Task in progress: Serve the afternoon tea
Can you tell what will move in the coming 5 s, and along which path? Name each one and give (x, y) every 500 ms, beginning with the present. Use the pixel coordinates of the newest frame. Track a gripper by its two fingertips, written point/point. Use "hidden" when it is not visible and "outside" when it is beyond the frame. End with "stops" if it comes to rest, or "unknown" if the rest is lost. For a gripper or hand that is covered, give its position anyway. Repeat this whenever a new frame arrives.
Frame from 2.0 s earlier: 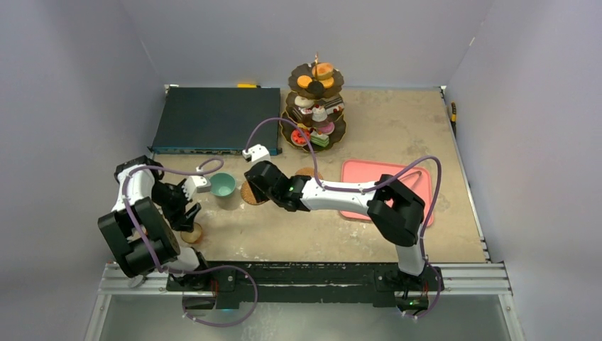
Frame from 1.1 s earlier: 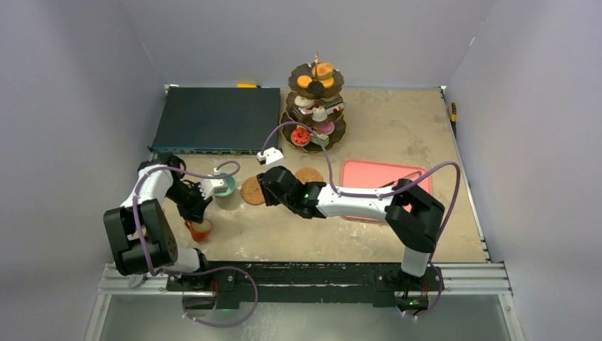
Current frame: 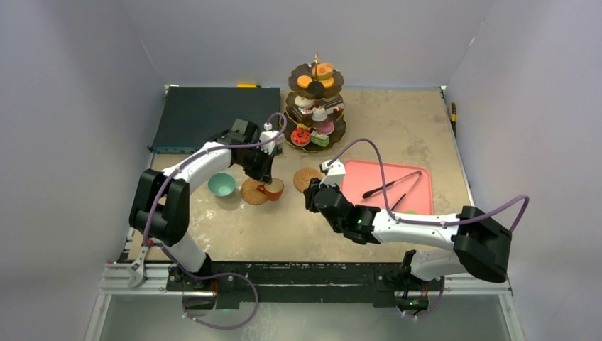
small orange cup: (273, 189) (278, 191) (283, 193) (287, 194) (289, 193) (289, 193) hidden (297, 196) hidden (300, 197) (301, 195)
robot's left gripper: (270, 182)/(271, 182) (284, 185)/(285, 186) (280, 184)/(288, 186) (260, 158)/(267, 159) (218, 145)/(225, 146) (211, 146)/(218, 146) stops
robot's right gripper: (305, 190)/(312, 189) (301, 192)/(310, 191) (287, 211)/(302, 207) (256, 209)/(273, 203) (244, 202)/(260, 195) (255, 197)/(271, 191) (263, 198)/(278, 192) (274, 209)/(287, 203) (292, 214)/(306, 208) (304, 208)/(319, 202) (304, 210)/(310, 207)

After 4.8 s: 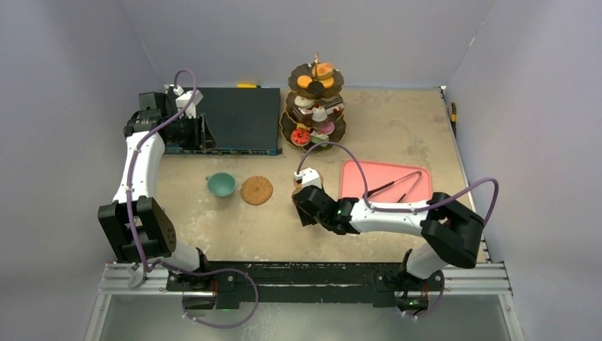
small orange cup: (301, 195) hidden hidden hidden hidden hidden (308, 173) stops
teal teacup: (222, 186) (222, 186) (222, 186) (222, 186) (222, 186) (222, 186) (222, 186) (221, 184) (230, 175) (230, 176) (224, 182)
robot's left gripper: (211, 145)/(218, 145) (211, 145)/(218, 145) (211, 144)/(218, 145) (211, 144)/(217, 145) (210, 148)/(217, 149) (207, 173)/(214, 174) (208, 191)/(214, 192) (211, 192)/(216, 192) (212, 177)/(219, 177) (214, 177)/(222, 177) (215, 179)/(216, 179)
robot's right gripper: (302, 212)/(314, 206) (305, 207)/(307, 206) (310, 188)/(313, 187) (317, 182)/(320, 181) (312, 180)/(315, 179) (306, 183)/(319, 179) (305, 167)/(321, 163) (305, 167)/(320, 163) (303, 170)/(317, 166) stops

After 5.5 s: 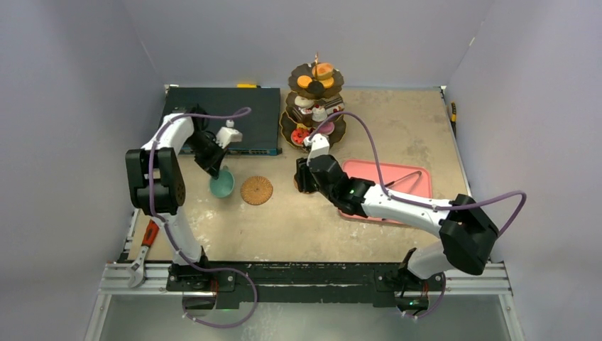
teal teacup: (222, 184) (210, 201) (217, 208) (217, 208) (216, 208) (215, 209) (214, 210) (210, 213) (210, 213) (207, 209) (225, 200)
robot's left gripper: (217, 177)/(218, 178) (214, 190)/(214, 191) (226, 194)/(223, 199) (230, 171)/(225, 187) (196, 148)/(207, 162) (185, 141)/(202, 153) (181, 140)/(201, 153) (182, 144)/(198, 153) stops
robot's right gripper: (295, 176)/(305, 173) (279, 200)/(290, 194) (279, 205)/(289, 200) (268, 207)/(279, 196) (240, 207)/(242, 189) (235, 203)/(235, 186) (229, 212)/(228, 197) (229, 223)/(229, 211) (228, 222)/(230, 209) (224, 212)/(224, 210) (233, 199)/(234, 197)

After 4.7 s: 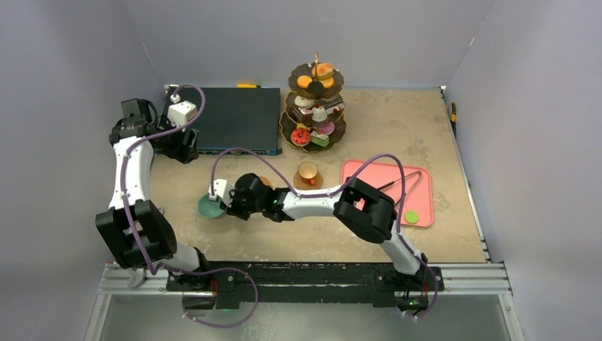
teal teacup: (212, 206) (234, 196) (247, 185) (251, 182) (251, 185) stops
robot's left gripper: (181, 146)/(197, 155) (181, 147)/(198, 156) (178, 144)/(201, 156) (178, 144)/(201, 156) (178, 144)/(201, 156) (178, 144)/(201, 156) (184, 146)/(207, 153) (204, 155)/(227, 158) (207, 158)/(230, 160) (207, 160)/(232, 164) (210, 157)/(235, 161)
robot's right gripper: (227, 210)/(228, 208) (241, 195)/(242, 193) (263, 195)/(264, 194) (261, 190)/(262, 188) (263, 195)/(264, 194) (257, 200)/(270, 184) (283, 150)/(306, 136) (381, 128)/(405, 136) (395, 127)/(419, 137) (401, 141)/(425, 152) (397, 142)/(423, 150)

